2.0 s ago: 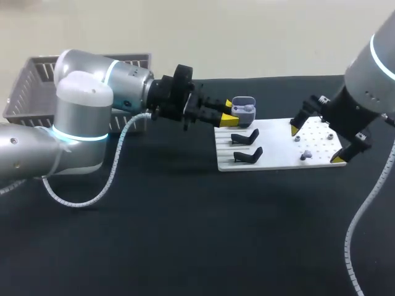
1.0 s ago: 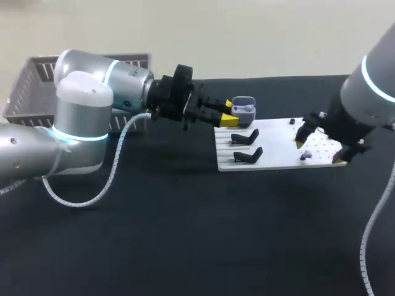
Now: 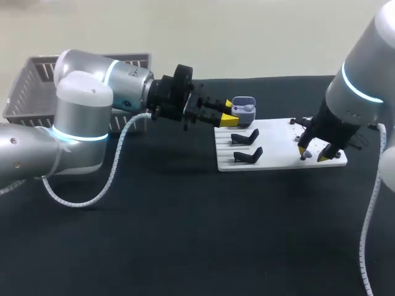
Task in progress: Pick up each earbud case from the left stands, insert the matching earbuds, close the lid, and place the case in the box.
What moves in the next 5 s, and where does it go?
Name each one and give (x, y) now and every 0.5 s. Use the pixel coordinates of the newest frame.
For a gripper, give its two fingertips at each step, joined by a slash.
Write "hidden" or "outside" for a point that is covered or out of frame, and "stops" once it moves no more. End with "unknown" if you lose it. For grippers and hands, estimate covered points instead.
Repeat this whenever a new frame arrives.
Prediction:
lavender earbud: (307, 154) (307, 154) (309, 150) (310, 145) hidden hidden hidden hidden (255, 94) (252, 96) (249, 98)
robot's right gripper: (304, 153)/(319, 160) (305, 155)/(317, 160) (306, 156)/(314, 159) (306, 151)/(313, 154) (308, 131)/(316, 133) (294, 112)/(302, 111) (287, 108)/(295, 107) (271, 99)/(279, 97) (250, 94)/(259, 92) (248, 95)/(256, 93) (245, 98)/(253, 96)

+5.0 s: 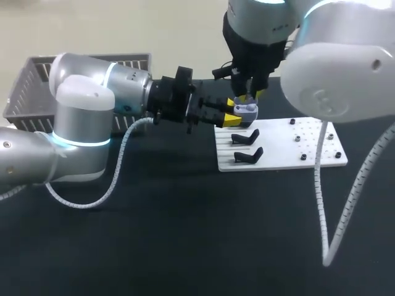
lavender earbud: (249, 98) (242, 99) (240, 100) (241, 102) (241, 102) (241, 104) (242, 107) stops
robot's right gripper: (245, 98)/(253, 96) (239, 99)/(247, 97) (235, 104)/(243, 101) (238, 103)/(246, 101) (238, 103)/(246, 101) (239, 104)/(246, 102) (238, 105)/(246, 103) (229, 93)/(263, 84) (252, 82)/(294, 77) (251, 86)/(292, 81) (249, 96)/(289, 89)

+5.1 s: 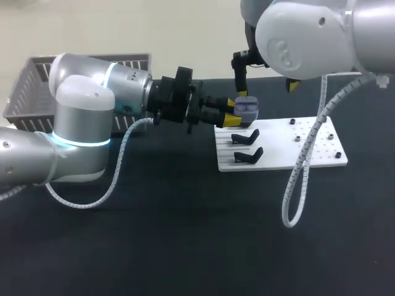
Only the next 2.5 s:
lavender earbud case: (246, 110) (246, 112) (243, 110) (223, 101) (165, 92) (107, 82)
robot's left gripper: (242, 111)/(240, 121) (242, 111)/(240, 121) (242, 111)/(240, 121) (222, 100)/(222, 109) (163, 92)/(166, 101) (98, 85)/(104, 93)
robot's right gripper: (248, 97)/(289, 90) (248, 85)/(290, 77) (259, 87)/(301, 78) (268, 100)/(310, 91) stops

